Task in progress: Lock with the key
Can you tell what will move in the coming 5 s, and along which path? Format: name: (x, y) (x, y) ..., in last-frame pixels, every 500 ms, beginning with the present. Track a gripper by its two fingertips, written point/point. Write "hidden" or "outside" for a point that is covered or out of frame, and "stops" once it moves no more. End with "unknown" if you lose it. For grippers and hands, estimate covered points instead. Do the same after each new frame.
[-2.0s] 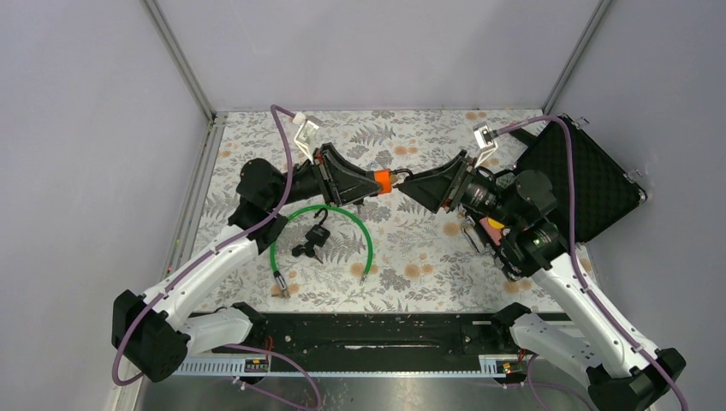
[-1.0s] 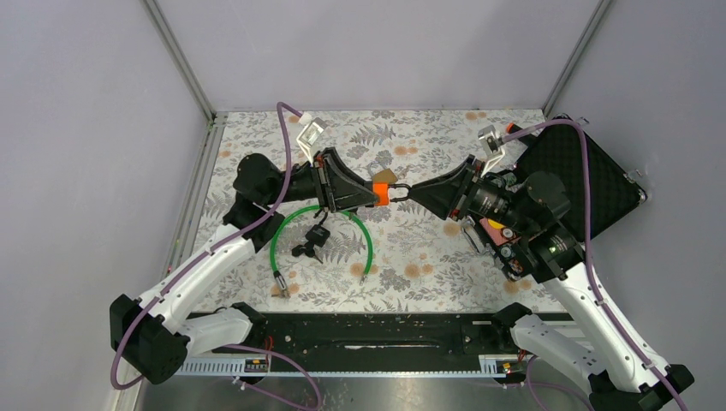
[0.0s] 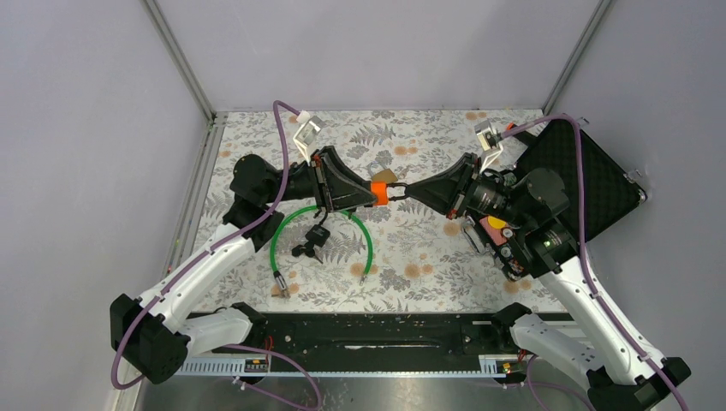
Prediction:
orange padlock: (387, 193) (385, 189) (381, 187) (375, 185) (363, 189) (364, 186) (362, 178) (360, 180) (362, 192) (364, 203) (368, 197)
orange padlock's keys: hidden (353, 209) (349, 207) (344, 203) (349, 160) (348, 159) (343, 153) (341, 155) (338, 187) (336, 216) (342, 194)
robot's left gripper: (380, 192)/(379, 196) (382, 190)/(381, 194) (384, 194)/(383, 197) (371, 184)/(370, 187) (369, 172)/(369, 174) (365, 165)/(366, 167) (362, 160)/(363, 161) (362, 164)/(362, 164) (362, 186)/(362, 190) (364, 193)/(362, 196) (369, 187)/(368, 189)
robot's right gripper: (406, 187)/(406, 187) (398, 182)/(398, 182) (384, 167)/(384, 167) (389, 179)/(389, 179) (374, 209)/(374, 209) (383, 209)/(389, 204) (372, 199)/(380, 192) (368, 188)/(368, 188) (376, 204)/(376, 204) (376, 207)/(376, 207) (373, 199)/(373, 199)

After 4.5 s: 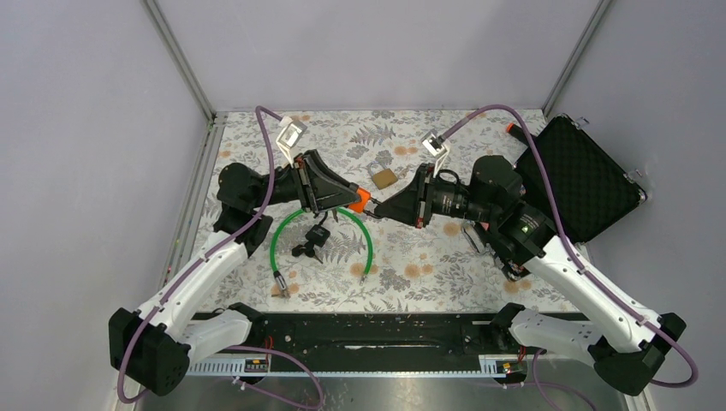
orange padlock: (364, 203) (368, 197) (371, 190) (371, 185) (376, 183) (384, 194) (389, 208) (394, 222) (394, 201) (392, 194) (391, 202)
orange padlock's keys: (336, 216) (342, 194) (349, 172) (350, 162) (353, 166) (359, 186) (361, 210) (364, 234) (367, 223) (370, 221) (369, 228)
robot's left gripper: (364, 193)/(362, 196) (369, 186)/(369, 189) (376, 176)/(376, 178) (375, 171)/(375, 171) (373, 170)/(374, 170) (360, 180)/(370, 193) (384, 211)/(387, 229) (395, 229)/(395, 233) (398, 199)/(399, 202) (396, 197)/(397, 198) (395, 195)/(396, 196)
robot's right gripper: (376, 207)/(376, 207) (373, 199)/(373, 199) (377, 190)/(377, 190) (375, 183)/(375, 183) (377, 182)/(377, 182) (409, 191)/(409, 191) (405, 225)/(405, 225) (399, 228)/(400, 225) (396, 207)/(407, 197) (395, 179)/(399, 174) (398, 176)/(398, 176)

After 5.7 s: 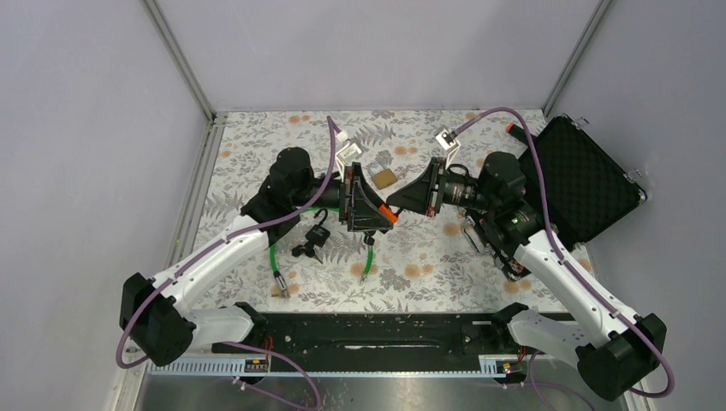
orange padlock: (389, 212) (391, 208) (392, 191) (387, 160) (388, 158) (389, 159) (387, 166) (380, 172) (371, 174) (342, 139) (353, 145)
orange padlock's keys: (369, 237) (377, 232) (384, 219) (387, 194) (388, 191) (392, 196) (390, 202) (385, 207) (379, 211) (379, 240) (398, 237)
robot's left gripper: (392, 211)/(393, 223) (393, 222)/(393, 225) (395, 189)/(397, 191) (391, 156)/(392, 158) (392, 156)/(393, 158) (391, 154)/(392, 156) (389, 164)/(389, 165) (379, 163)/(380, 163) (371, 170)/(372, 170) (339, 132)/(341, 131) (345, 137)/(347, 136)
robot's right gripper: (387, 198)/(387, 198) (387, 205)/(388, 203) (392, 197)/(401, 188) (389, 192)/(394, 187) (383, 182)/(385, 178) (383, 184)/(383, 184) (385, 196)/(385, 196) (377, 196)/(377, 196) (369, 204)/(369, 204) (371, 235)/(371, 235) (395, 234)/(395, 234)

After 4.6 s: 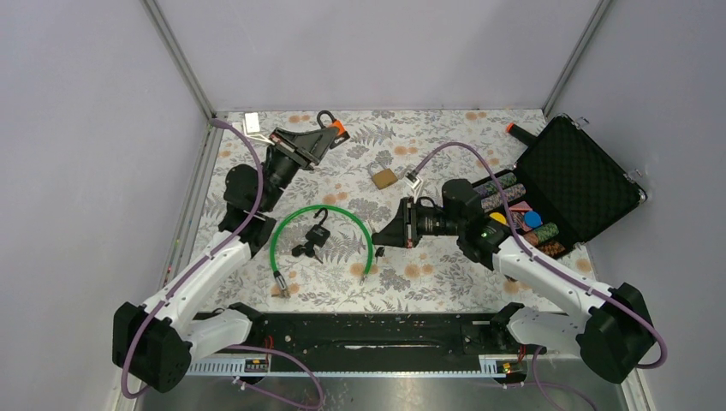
orange padlock: (335, 129) (358, 149) (393, 198) (411, 222) hidden hidden hidden hidden hidden hidden hidden
orange padlock's keys: (379, 248) (404, 234) (416, 226) (424, 226) hidden (424, 227) hidden hidden hidden hidden hidden
black padlock: (318, 230) (318, 230) (318, 230) (318, 230) (318, 230) (318, 230) (318, 230) (318, 230) (323, 225) (334, 215) (344, 205)
black padlock's keys: (305, 251) (305, 251) (305, 251) (305, 251) (305, 251) (305, 251) (305, 251) (305, 251) (312, 247) (325, 239) (338, 232)
robot's left gripper: (334, 128)/(336, 127) (357, 150)/(361, 149) (400, 220)/(404, 219) (405, 220)/(420, 215) (364, 196)/(392, 191) (289, 211)/(322, 202) (258, 220)/(292, 209) (250, 222)/(284, 209) (249, 223)/(283, 210) (251, 223)/(285, 210) (279, 217)/(311, 209)
robot's right gripper: (373, 240)/(373, 240) (405, 228)/(405, 228) (429, 214)/(429, 214) (424, 212)/(438, 216) (419, 212)/(441, 219) (345, 218)/(370, 221) (318, 202)/(338, 207) (314, 209)/(326, 215) (315, 215)/(318, 217) (323, 217)/(324, 217) (337, 189)/(338, 189)

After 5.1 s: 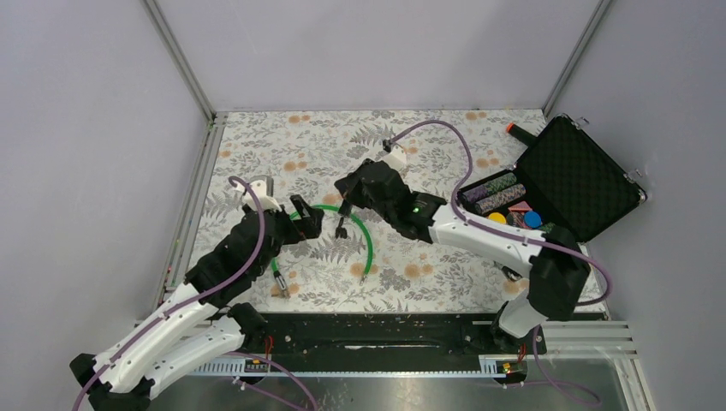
black padlock: (346, 203) (365, 197) (374, 189) (369, 181) (365, 173) (369, 180) (372, 188) (385, 201) (387, 191) (381, 186) (382, 195)
black padlock's keys: (340, 230) (358, 225) (368, 221) hidden hidden (354, 223) (354, 226) hidden hidden hidden hidden
robot's left gripper: (289, 215)/(322, 210) (330, 195)/(359, 206) (358, 190)/(384, 207) (374, 194)/(383, 199) (365, 186)/(375, 191) (358, 185)/(367, 192) (365, 191)/(372, 200) (377, 195)/(382, 204) (380, 187)/(385, 194) (375, 182)/(379, 190) (377, 189)/(380, 196)
robot's right gripper: (340, 183)/(340, 183) (358, 174)/(359, 174) (375, 168)/(375, 169) (375, 167)/(375, 168) (384, 175)/(387, 181) (390, 182)/(406, 195) (391, 175)/(404, 183) (402, 191)/(418, 188) (402, 197)/(416, 192) (399, 198)/(409, 194) (398, 202)/(406, 190)

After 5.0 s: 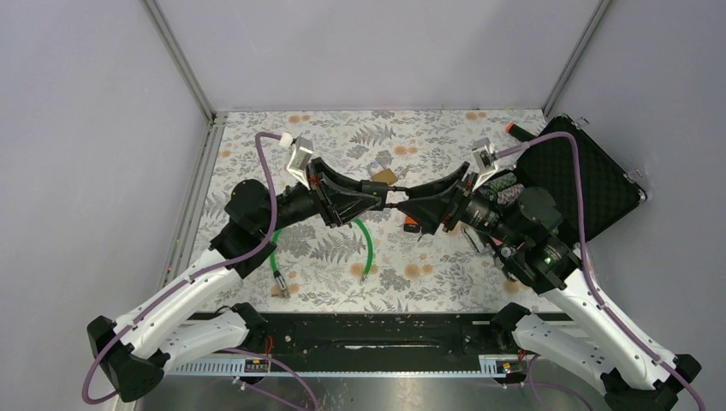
black padlock: (382, 195) (380, 205) (379, 217) (379, 216) (379, 213) (380, 210) (376, 209) (375, 201) (371, 191) (368, 185) (366, 185)
robot's left gripper: (377, 188)/(380, 196) (376, 187)/(379, 204) (376, 186)/(377, 215) (381, 204)/(378, 225) (382, 208)/(381, 217) (379, 202)/(380, 209) (376, 203)/(376, 210) (377, 196)/(377, 202) (379, 190)/(380, 195) stops
robot's right gripper: (398, 202)/(406, 190) (398, 202)/(398, 202) (397, 215)/(397, 215) (397, 212)/(398, 212) (396, 210)/(396, 209) (401, 217)/(406, 201) (395, 215)/(399, 207) (391, 205)/(391, 205) (386, 195)/(386, 195) (379, 183)/(379, 183) (380, 188)/(380, 188)

